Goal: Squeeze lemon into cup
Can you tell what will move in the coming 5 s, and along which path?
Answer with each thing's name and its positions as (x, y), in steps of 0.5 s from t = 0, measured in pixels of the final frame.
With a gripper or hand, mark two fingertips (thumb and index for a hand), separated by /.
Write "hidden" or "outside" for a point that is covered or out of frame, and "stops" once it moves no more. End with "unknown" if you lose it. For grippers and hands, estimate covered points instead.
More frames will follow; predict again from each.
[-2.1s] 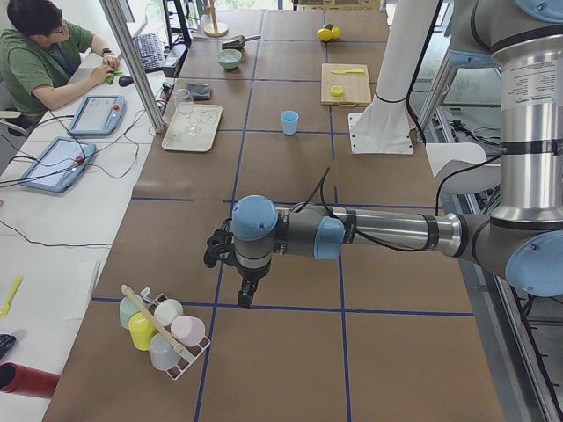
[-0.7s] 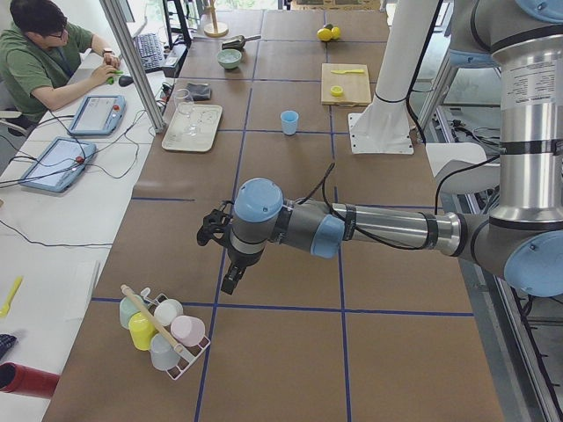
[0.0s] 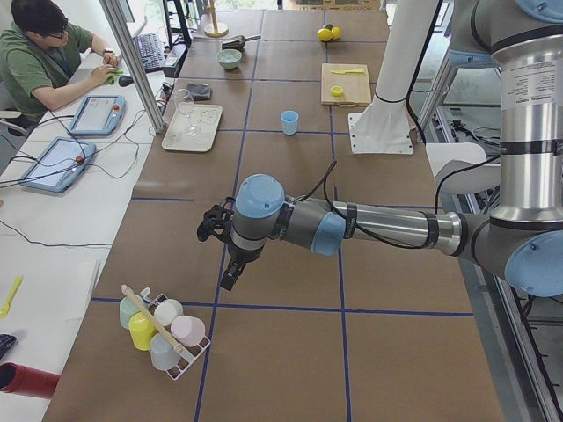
robot's right gripper: (279, 6)/(277, 1) (282, 19)/(278, 13) (299, 45)/(297, 39) (318, 69)/(316, 61) (328, 85)/(326, 76) (334, 91)/(331, 81) (335, 93)/(332, 83) (334, 98)/(332, 88) stops

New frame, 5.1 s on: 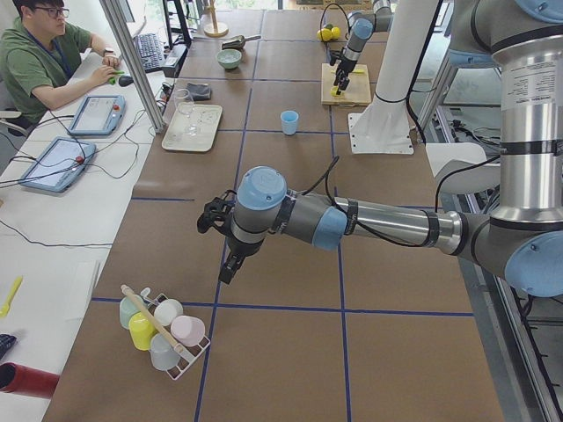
yellow lemon slice: (336, 90) (336, 90) (336, 90) (335, 91) (335, 90) (334, 90) (332, 87) (331, 85) (325, 84) (314, 86) (300, 91)
robot's right gripper: (337, 95)/(335, 86) (338, 94)/(335, 85) (338, 96)/(336, 86) (338, 96)/(336, 87) (338, 96)/(336, 88) (337, 96)/(335, 88) (337, 93)/(335, 86) (334, 92)/(333, 86) (328, 91)/(326, 85) (318, 90)/(317, 84) (302, 97)/(302, 90)

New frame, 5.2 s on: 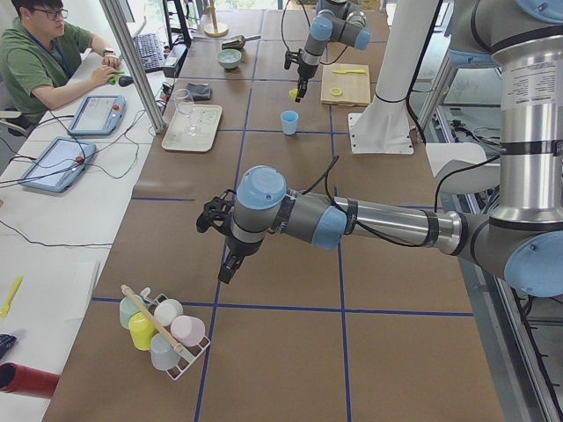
yellow lemon slice: (294, 93) (291, 99) (287, 104) (286, 107) (286, 107) hidden hidden hidden hidden hidden hidden
hand on the left: (113, 69)/(119, 72) (113, 69)/(119, 72) (113, 69)/(119, 72) (113, 69)/(119, 72) (113, 69)/(119, 72) (113, 69)/(119, 72) (113, 69)/(119, 72) (88, 52)/(93, 50) (62, 34)/(65, 27) (38, 20)/(41, 9) (23, 26)/(27, 12)
robot's left gripper: (226, 278)/(244, 251) (227, 279)/(244, 252) (226, 279)/(244, 252) (226, 279)/(243, 252) (225, 279)/(242, 251) (224, 279)/(241, 251) (210, 265)/(230, 239) (190, 227)/(214, 206) (213, 201)/(232, 180) (231, 198)/(242, 178) (243, 209)/(248, 193)
robot's right gripper: (296, 103)/(296, 96) (289, 113)/(290, 106) (289, 114)/(290, 107) (289, 114)/(289, 109) (289, 115)/(290, 105) (289, 115)/(289, 102) (272, 98)/(271, 85) (253, 64)/(251, 54) (255, 35)/(253, 26) (270, 17)/(267, 8) (275, 9)/(272, 0)

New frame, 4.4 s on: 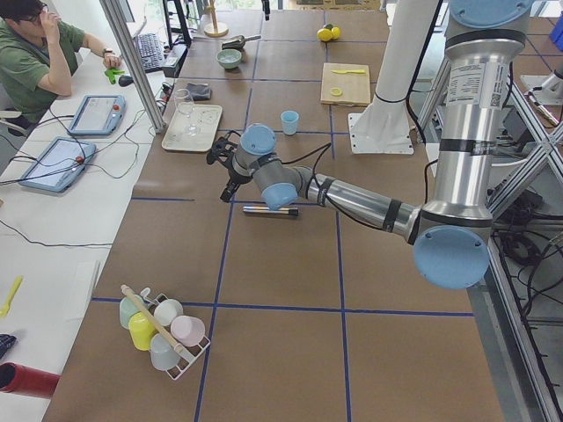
steel muddler with black tip: (271, 210) (271, 210) (271, 210) (271, 210) (271, 211) (271, 211) (271, 212) (270, 202) (268, 186) (257, 145) (255, 112)
hand on the left: (40, 19)/(43, 8) (26, 25)/(29, 12) (13, 31)/(17, 15) (23, 31)/(24, 18) (31, 33)/(33, 23) (38, 35)/(43, 30) (44, 36)/(53, 37) (47, 36)/(57, 39) stops
robot's left gripper: (227, 198)/(240, 177) (242, 207)/(248, 190) (241, 205)/(245, 193) (241, 212)/(245, 201) (246, 214)/(251, 203) (250, 215)/(254, 205) (252, 216)/(256, 206) (253, 211)/(255, 206) (250, 184)/(253, 179) (244, 137)/(249, 133) (243, 102)/(249, 99)
robot's right gripper: (268, 21)/(266, 12) (275, 9)/(272, 1) (276, 9)/(273, 0) (277, 9)/(273, 1) (278, 9)/(275, 1) stops

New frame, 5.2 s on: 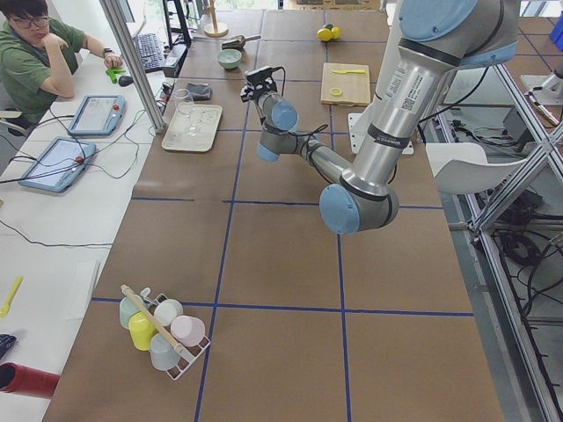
steel muddler with black tip: (256, 98) (266, 96) (276, 93) (285, 93) (287, 100) (287, 102) (281, 95) (271, 92) (262, 102) (258, 136) (254, 169)
robot's left gripper: (248, 83)/(254, 81) (263, 63)/(269, 61) (279, 71)/(285, 69) (279, 78)/(285, 77) (281, 87)/(287, 85) (281, 90)/(287, 88) (276, 82)/(282, 81) (264, 74)/(271, 71) (250, 85)/(256, 82) (241, 118)/(246, 114) (234, 161)/(237, 155)

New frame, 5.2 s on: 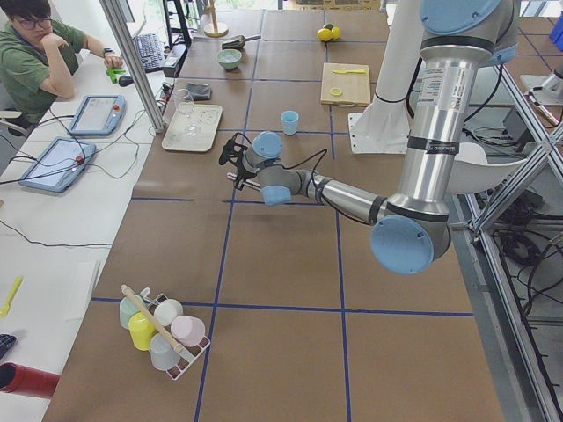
steel muddler with black tip: (252, 185) (257, 213) (257, 218) (257, 220) (266, 219) (269, 219) (269, 219) (269, 219) hidden hidden hidden
robot's left gripper: (236, 183)/(239, 177) (241, 215)/(243, 209) (243, 224)/(245, 218) (239, 222)/(240, 216) (249, 221)/(251, 215) (251, 224)/(255, 211) (233, 218)/(243, 201) (200, 233)/(214, 211) (202, 277)/(217, 251) (239, 296)/(246, 265) (238, 296)/(246, 265)

